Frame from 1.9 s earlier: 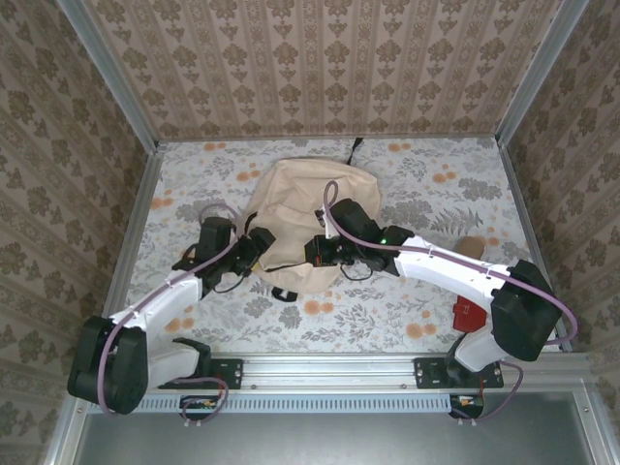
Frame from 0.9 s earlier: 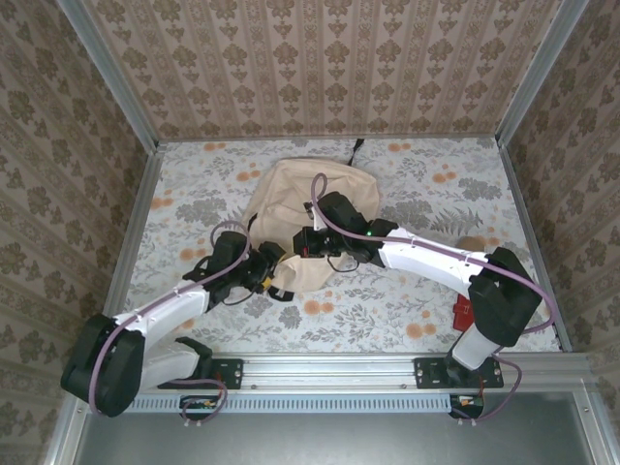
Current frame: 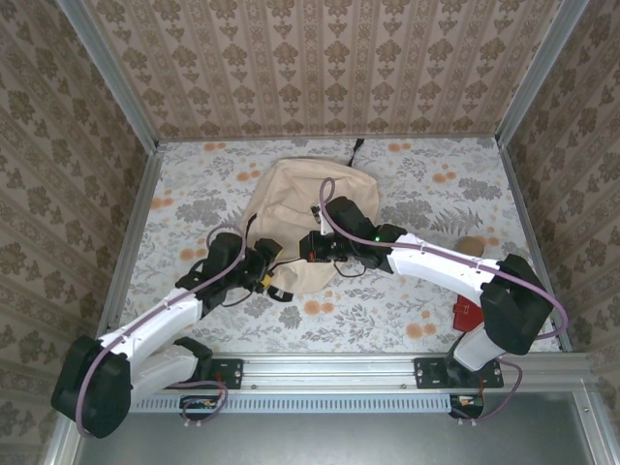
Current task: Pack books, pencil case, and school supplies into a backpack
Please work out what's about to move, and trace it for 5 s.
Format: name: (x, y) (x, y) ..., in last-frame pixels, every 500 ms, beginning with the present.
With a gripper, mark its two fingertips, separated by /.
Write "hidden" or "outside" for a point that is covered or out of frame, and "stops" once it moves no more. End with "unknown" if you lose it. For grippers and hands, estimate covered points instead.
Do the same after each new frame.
robot's left gripper: (272, 268)/(280, 246) (282, 265)/(286, 252) (285, 260)/(285, 259) (281, 258)/(281, 257) (263, 261)/(269, 252) (265, 247)/(285, 242) (303, 244)/(324, 254) (318, 249)/(327, 255) (323, 256)/(325, 257) (321, 260)/(322, 261) (321, 262)/(334, 271)
robot's right gripper: (299, 249)/(300, 249) (308, 251)/(308, 251) (340, 254)/(341, 254) (357, 243)/(358, 243) (348, 236)/(349, 236) (348, 235)/(349, 235) (348, 235)/(349, 235) (346, 244)/(347, 244) (356, 236)/(357, 236) (364, 224)/(365, 224) (380, 220)/(381, 220)

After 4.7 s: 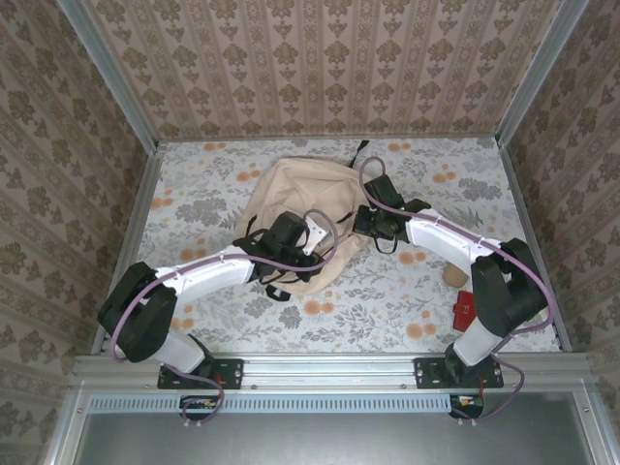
beige backpack: (306, 224) (316, 225) (327, 227) (337, 229) (327, 239) (323, 248) stops
robot's left gripper: (322, 260)/(323, 260) (320, 249)/(338, 259) (315, 221)/(335, 223) (310, 211)/(322, 210) (305, 216)/(314, 216) (290, 230)/(307, 230) (342, 216)/(360, 220) (357, 228)/(370, 233) (356, 228)/(366, 232) (354, 225)/(365, 230) (360, 228)/(360, 228)
robot's right gripper: (365, 223)/(365, 223) (400, 220)/(400, 220) (394, 216)/(415, 224) (390, 241)/(408, 248) (379, 264)/(385, 266) (373, 265)/(394, 273) (393, 234)/(414, 249) (393, 230)/(410, 245) stops

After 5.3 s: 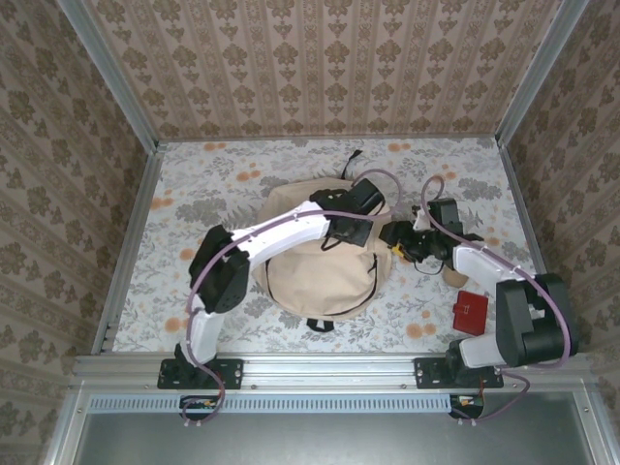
beige backpack: (323, 248) (323, 248) (323, 248) (319, 247) (310, 245) (300, 244) stops
brown oblong case: (463, 262) (463, 262) (463, 262) (463, 262) (463, 262) (463, 262) (463, 262) (463, 262) (454, 256) (444, 252) (426, 250)
robot's left gripper: (355, 229)/(355, 229) (356, 223)/(356, 223) (343, 224)/(343, 224) (302, 226)/(302, 226) (268, 231)/(268, 231) (242, 235)/(242, 235) (219, 229)/(247, 222) (211, 234)/(245, 225) (214, 235)/(248, 225) (248, 230)/(269, 221) (276, 219)/(286, 212)
robot's right gripper: (378, 236)/(389, 245) (362, 232)/(369, 238) (366, 236)/(367, 237) (370, 237)/(370, 238) (368, 237)/(368, 237) (335, 226)/(342, 229) (403, 212)/(437, 225) (445, 250)/(476, 269) (446, 262)/(465, 273) (426, 252)/(445, 261) (396, 253)/(417, 258)

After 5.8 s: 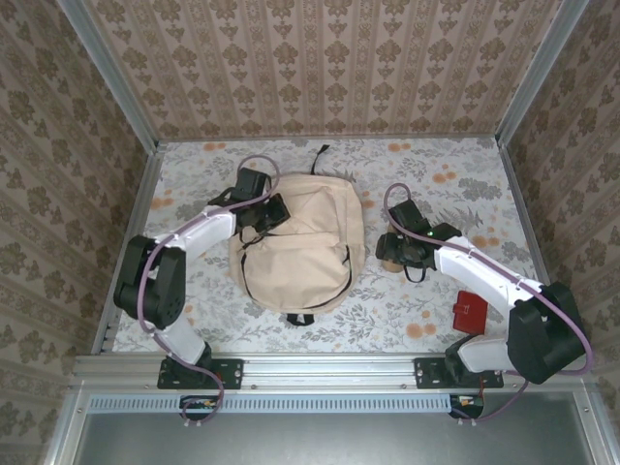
brown oblong case: (396, 245) (355, 248) (333, 253) (316, 259) (307, 245) (306, 243) hidden hidden hidden hidden hidden
robot's right gripper: (385, 250)/(405, 254) (351, 257)/(370, 253) (314, 271)/(331, 261) (309, 280)/(326, 269) (306, 254)/(325, 244) (302, 253)/(334, 242) (308, 265)/(320, 263) (309, 245)/(319, 244) (314, 236)/(314, 237) (303, 237)/(303, 237) (309, 220)/(310, 220)

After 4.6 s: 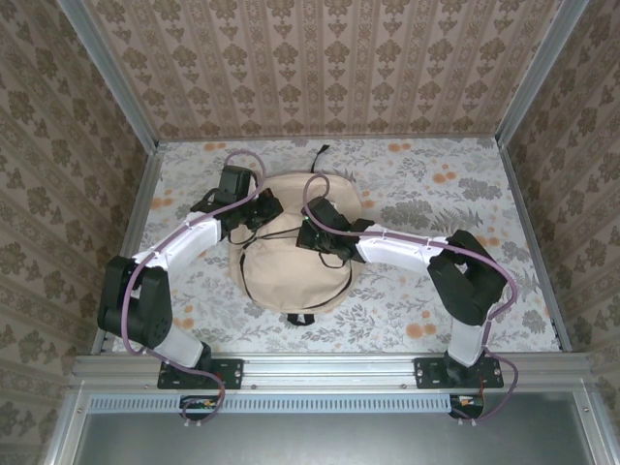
robot's left gripper: (281, 206)/(281, 206) (280, 206)/(280, 206) (281, 208)/(281, 208) (283, 210)/(283, 210) (283, 214)/(283, 214) (279, 224)/(291, 220) (292, 214)/(311, 219) (294, 206)/(314, 216) (290, 204)/(298, 208) (286, 206)/(303, 215) (287, 208)/(297, 213)
robot's right gripper: (306, 233)/(306, 234) (310, 217)/(311, 218) (323, 215)/(326, 217) (320, 216)/(320, 216) (316, 207)/(316, 207) (333, 221)/(345, 235) (357, 228)/(377, 248) (361, 227)/(379, 248) (352, 224)/(365, 241) (336, 211)/(347, 227) (332, 210)/(342, 223)

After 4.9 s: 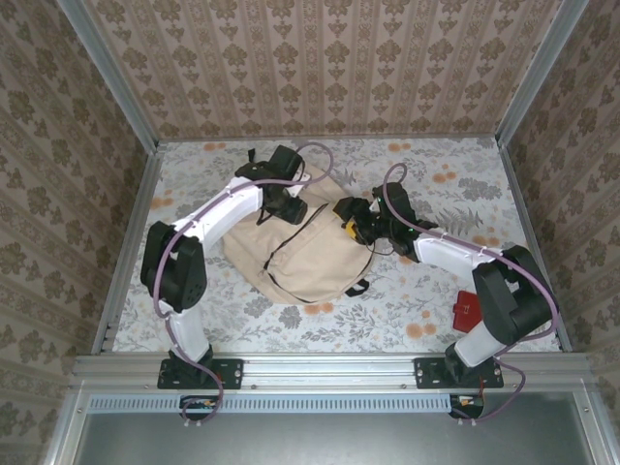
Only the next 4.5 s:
small red notebook with clasp: (470, 313) (470, 313) (470, 313) (470, 313) (470, 313) (470, 313) (470, 314) (446, 300) (420, 286) (416, 281)
robot's left gripper: (285, 206)/(298, 212) (290, 208)/(290, 208) (286, 199)/(286, 199) (288, 199)/(288, 199) (286, 202)/(286, 202) (269, 202)/(289, 204) (246, 217)/(277, 216) (245, 222)/(276, 220) stops
robot's right gripper: (333, 210)/(344, 225) (327, 212)/(334, 222) (311, 220)/(312, 220) (299, 204)/(299, 204) (297, 206)/(300, 209) (373, 227)/(400, 242) (450, 264)/(477, 288) (442, 276)/(465, 303) (400, 253)/(421, 272) (422, 257)/(444, 271)

